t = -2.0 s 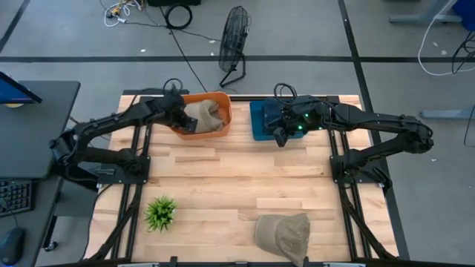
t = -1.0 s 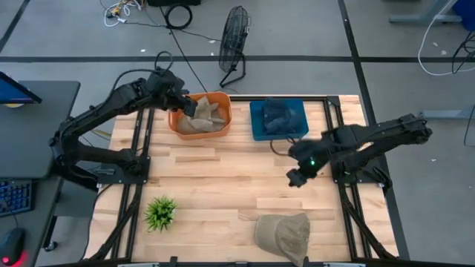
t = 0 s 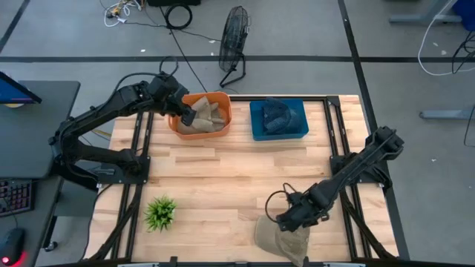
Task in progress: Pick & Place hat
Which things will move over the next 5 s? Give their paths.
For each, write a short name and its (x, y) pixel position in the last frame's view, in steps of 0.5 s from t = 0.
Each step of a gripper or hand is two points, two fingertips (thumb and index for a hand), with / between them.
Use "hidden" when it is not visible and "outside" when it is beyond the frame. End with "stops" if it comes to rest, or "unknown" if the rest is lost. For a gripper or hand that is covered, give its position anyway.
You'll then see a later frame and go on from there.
khaki baseball cap: (284, 236) (291, 237) (289, 234) (289, 232) (284, 227) (268, 186) (252, 133) (251, 120) (250, 120) (241, 112) (211, 95)
robot's left gripper: (190, 108)/(196, 112) (188, 111)/(194, 115) (188, 111)/(194, 115) (190, 109)/(196, 113) (192, 107)/(198, 110) (206, 123)/(211, 126) (214, 117)/(217, 124) (223, 110)/(227, 120) (234, 122)/(235, 129) (230, 117)/(230, 117) (201, 100)/(201, 100)
robot's right gripper: (293, 229)/(303, 226) (295, 228)/(305, 226) (302, 220)/(312, 218) (300, 219)/(309, 218) (296, 215)/(297, 215) (279, 173)/(279, 172) (262, 132)/(262, 132) (265, 117)/(265, 117) (263, 111)/(263, 111) (261, 118)/(263, 113) (263, 115)/(266, 107)

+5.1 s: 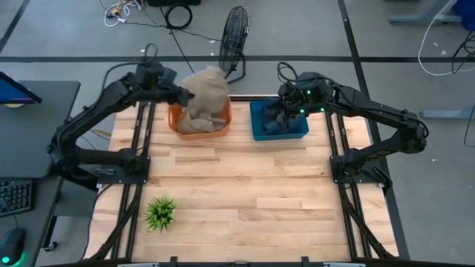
khaki baseball cap: (205, 91) (203, 112) (203, 116) (203, 116) (202, 115) (202, 115) (202, 115) (200, 115) stops
robot's left gripper: (195, 97)/(195, 97) (198, 113)/(199, 113) (196, 121)/(198, 120) (192, 113)/(196, 111) (181, 116)/(185, 113) (192, 103)/(194, 102) (200, 117)/(200, 117) (193, 118)/(193, 118) (186, 113)/(186, 113) (180, 122)/(180, 122) (191, 119)/(192, 119)

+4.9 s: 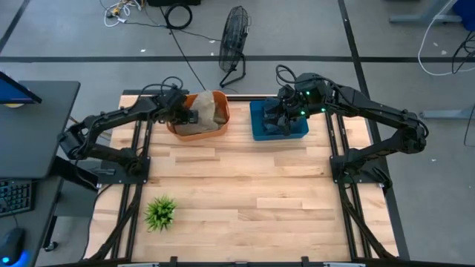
robot's left gripper: (188, 121)/(188, 121) (194, 116)/(194, 116) (206, 100)/(206, 100) (212, 121)/(212, 121) (188, 126)/(188, 126) (182, 147)/(182, 147) (175, 152)/(175, 152) (181, 159)/(181, 159) (182, 156)/(182, 156) (183, 151)/(183, 151) (185, 145)/(185, 145)
robot's right gripper: (264, 121)/(267, 113) (264, 121)/(267, 113) (266, 117)/(268, 111) (298, 103)/(298, 103) (312, 109)/(312, 109) (316, 114)/(316, 114) (315, 132)/(315, 132) (314, 153)/(314, 153) (313, 154)/(313, 154) (304, 154)/(304, 154) (299, 151)/(299, 151)

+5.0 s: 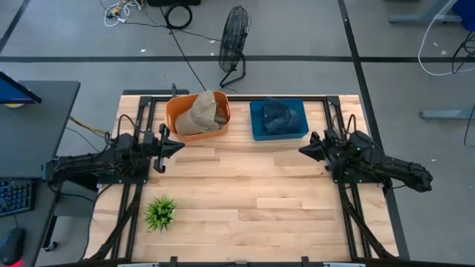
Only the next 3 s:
human hand: outside outside outside (25, 241)/(1, 248) (25, 242)/(4, 239) stops

